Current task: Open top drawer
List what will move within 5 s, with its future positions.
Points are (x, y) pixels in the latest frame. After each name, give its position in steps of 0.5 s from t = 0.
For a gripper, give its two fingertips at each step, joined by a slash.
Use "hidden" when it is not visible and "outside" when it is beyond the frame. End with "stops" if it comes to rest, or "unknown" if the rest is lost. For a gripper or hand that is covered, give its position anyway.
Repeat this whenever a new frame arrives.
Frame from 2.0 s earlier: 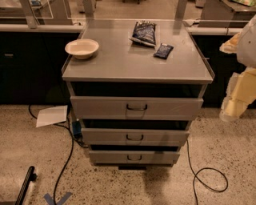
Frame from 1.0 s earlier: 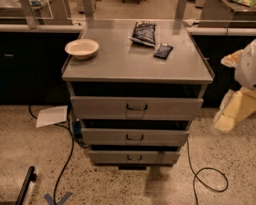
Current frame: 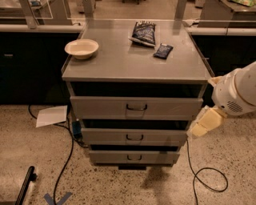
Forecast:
robot gripper: (209, 81)/(191, 135) (213, 95)/(187, 147) (213, 102)/(179, 146) (211, 103)/(176, 139) (201, 110)/(182, 130) (193, 118)/(187, 125) (190, 127)/(187, 129) (186, 120)/(184, 122) (183, 115)/(181, 117) (180, 110)/(178, 112) (177, 105)/(174, 107)

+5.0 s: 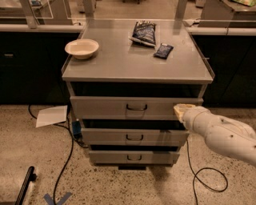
grey drawer with metal handle: (136, 106) (136, 106) (136, 106) (136, 107) (136, 108) (136, 108) (136, 109) (136, 112) (136, 115) (137, 117) (137, 120)
robot gripper: (177, 105)/(174, 107) (178, 99)/(175, 101) (178, 94)/(175, 96) (178, 92)/(175, 94) (178, 92)/(176, 94) (178, 93)/(176, 94) (180, 94)/(178, 96) (181, 95)/(178, 97) (182, 97)/(180, 99) (182, 101)/(180, 103) (182, 105)/(180, 107)

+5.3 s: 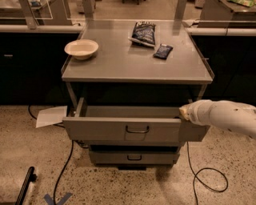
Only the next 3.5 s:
grey drawer with metal handle: (137, 122) (137, 125) (137, 128) (137, 132) stops
robot gripper: (182, 107)/(180, 109) (188, 116)/(185, 118) (194, 124)/(191, 126) (198, 130)/(196, 132) (199, 122)/(197, 124) (202, 113)/(200, 115) (203, 110)/(201, 112) (207, 109)/(198, 114)

